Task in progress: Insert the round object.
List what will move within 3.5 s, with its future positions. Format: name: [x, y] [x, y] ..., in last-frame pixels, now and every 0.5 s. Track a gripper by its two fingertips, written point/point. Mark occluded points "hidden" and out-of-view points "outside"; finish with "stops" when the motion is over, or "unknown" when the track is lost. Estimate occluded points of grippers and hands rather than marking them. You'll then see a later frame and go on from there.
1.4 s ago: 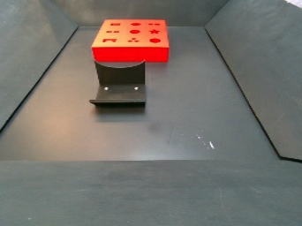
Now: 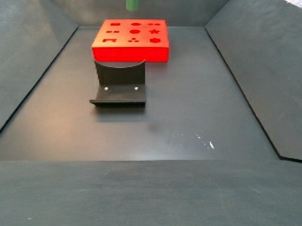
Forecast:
green cylinder peg: [132, 3] [128, 6] [127, 8] [130, 12] [133, 16] [135, 16] [136, 21] [136, 25]
robot gripper: outside outside outside outside [126, 12]/[140, 12] [128, 11]/[141, 11] [129, 17]/[142, 17] [130, 22]/[143, 22]

